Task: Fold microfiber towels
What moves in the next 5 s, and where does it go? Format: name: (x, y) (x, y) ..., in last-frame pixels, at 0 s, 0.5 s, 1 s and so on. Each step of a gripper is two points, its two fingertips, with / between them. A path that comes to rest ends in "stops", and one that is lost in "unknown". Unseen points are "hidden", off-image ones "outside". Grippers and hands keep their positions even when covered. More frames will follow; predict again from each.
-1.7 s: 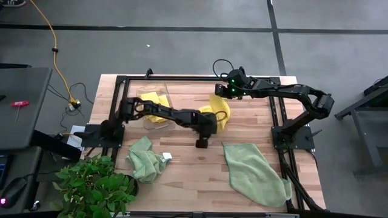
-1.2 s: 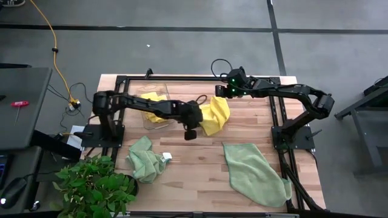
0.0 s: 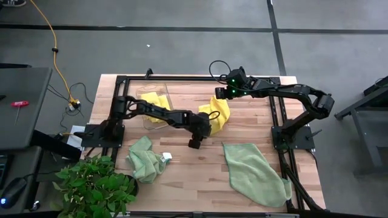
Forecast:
yellow microfiber towel: (216, 116) (215, 116) (209, 118) (199, 122) (198, 115) (200, 118) (200, 123) (203, 113) (208, 96) (208, 114) (206, 118)
robot's left gripper: (208, 133)/(206, 138) (208, 136)/(208, 136) (200, 126)/(200, 126) (197, 102)/(197, 102) (201, 94)/(201, 94) (201, 111)/(201, 111) (193, 122)/(193, 122) (196, 102)/(196, 102) (207, 87)/(207, 87) (196, 124)/(196, 124) (191, 127)/(191, 127)
robot's right gripper: (217, 96)/(218, 96) (217, 96)/(218, 96) (217, 83)/(219, 83) (218, 84)/(219, 83) (222, 100)/(223, 98) (230, 85)/(231, 83) (231, 100)/(232, 99) (229, 97)/(230, 96) (234, 85)/(235, 83) (232, 90)/(233, 89) (226, 113)/(227, 111)

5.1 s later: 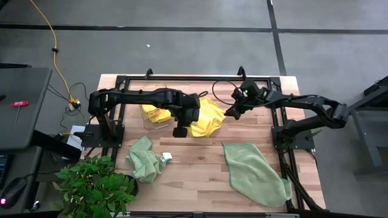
yellow microfiber towel: (206, 118) (204, 119) (204, 121) (205, 122) (206, 122) (206, 122) (205, 122) (205, 122) (205, 122) (209, 113) (214, 96)
robot's left gripper: (189, 126)/(189, 126) (188, 130)/(188, 130) (188, 128)/(188, 128) (189, 128)/(189, 128) (189, 128)/(189, 128) (189, 128)/(189, 128) (189, 128)/(189, 128) (189, 128)/(189, 128) (189, 128)/(189, 128) (195, 103)/(195, 103) (205, 66)/(205, 66)
robot's right gripper: (224, 115)/(226, 112) (214, 117)/(217, 116) (211, 129)/(213, 128) (220, 133)/(221, 130) (222, 134)/(223, 131) (223, 132)/(222, 127) (222, 135)/(220, 130) (224, 138)/(223, 135) (223, 138)/(223, 138) (226, 114)/(226, 114) (239, 80)/(239, 80)

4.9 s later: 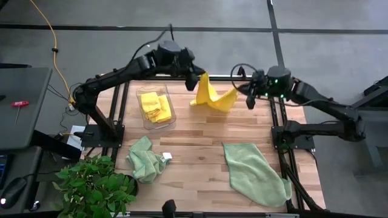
yellow microfiber towel: (214, 97) (211, 90) (215, 107) (219, 119) (218, 113) (218, 105) (217, 96) (218, 102) (218, 107) (219, 110) (218, 107)
robot's left gripper: (205, 71)/(205, 71) (192, 54)/(192, 54) (186, 105)/(186, 105) (187, 91)/(187, 91) (187, 81)/(187, 81) (192, 75)/(192, 75) (192, 66)/(192, 66) (195, 80)/(195, 80) (192, 91)/(192, 91) (194, 108)/(194, 108) (191, 94)/(191, 94)
robot's right gripper: (237, 87)/(237, 87) (245, 61)/(245, 61) (254, 90)/(254, 90) (250, 84)/(250, 84) (239, 90)/(239, 90) (246, 79)/(246, 79) (246, 72)/(246, 72) (251, 78)/(251, 78) (249, 99)/(249, 99) (248, 101)/(248, 101) (245, 99)/(245, 99)

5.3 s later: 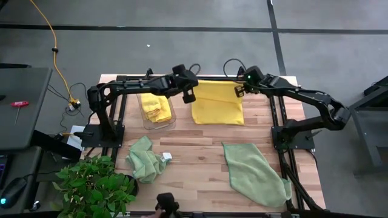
robot's left gripper: (191, 80)/(191, 80) (191, 72)/(191, 72) (191, 79)/(191, 79) (191, 93)/(191, 93) (192, 101)/(192, 101) (193, 109)/(193, 109) (191, 116)/(191, 116) (192, 116)/(192, 117) (190, 113)/(190, 118) (195, 98)/(196, 102) (197, 111)/(198, 114)
robot's right gripper: (245, 86)/(245, 86) (248, 75)/(248, 75) (247, 85)/(247, 85) (246, 98)/(246, 98) (245, 106)/(245, 106) (243, 113)/(243, 113) (243, 114)/(243, 114) (243, 114)/(243, 114) (242, 119)/(247, 115) (241, 115)/(246, 111) (235, 119)/(238, 118)

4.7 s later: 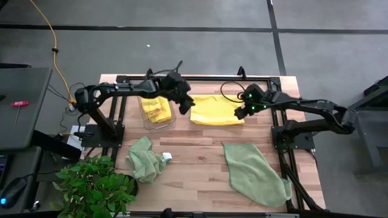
robot's left gripper: (194, 102)/(195, 106) (197, 120)/(198, 121) (195, 125)/(195, 125) (195, 114)/(195, 114) (194, 105)/(196, 108) (193, 86)/(196, 91) (191, 95)/(194, 100) (190, 96)/(194, 101) (191, 99)/(191, 99) stops
robot's right gripper: (235, 115)/(239, 113) (237, 121)/(239, 120) (240, 122)/(240, 122) (237, 111)/(237, 111) (238, 109)/(239, 109) (237, 100)/(237, 99) (236, 98)/(237, 98) (236, 98)/(237, 98) (234, 99)/(235, 99) (233, 97)/(237, 94) (234, 102)/(238, 98)

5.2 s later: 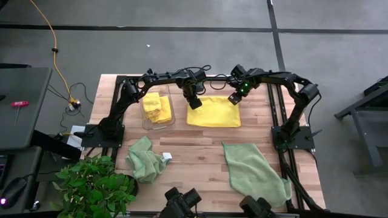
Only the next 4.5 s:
yellow microfiber towel: (213, 112) (214, 108) (214, 104) (214, 105) (214, 108) stops
robot's left gripper: (191, 102)/(191, 102) (191, 101)/(191, 101) (192, 92)/(192, 92) (192, 94)/(192, 95) (194, 102)/(194, 102) (193, 109)/(193, 110) (192, 109)/(192, 111) (194, 111)/(194, 115) (196, 97)/(197, 99) (197, 109)/(198, 109)
robot's right gripper: (235, 101)/(238, 98) (238, 100)/(238, 100) (239, 91)/(239, 91) (242, 97)/(242, 97) (242, 105)/(242, 105) (241, 106)/(241, 106) (239, 108)/(240, 107) (239, 108)/(242, 104) (239, 99)/(244, 96) (237, 101)/(242, 99)

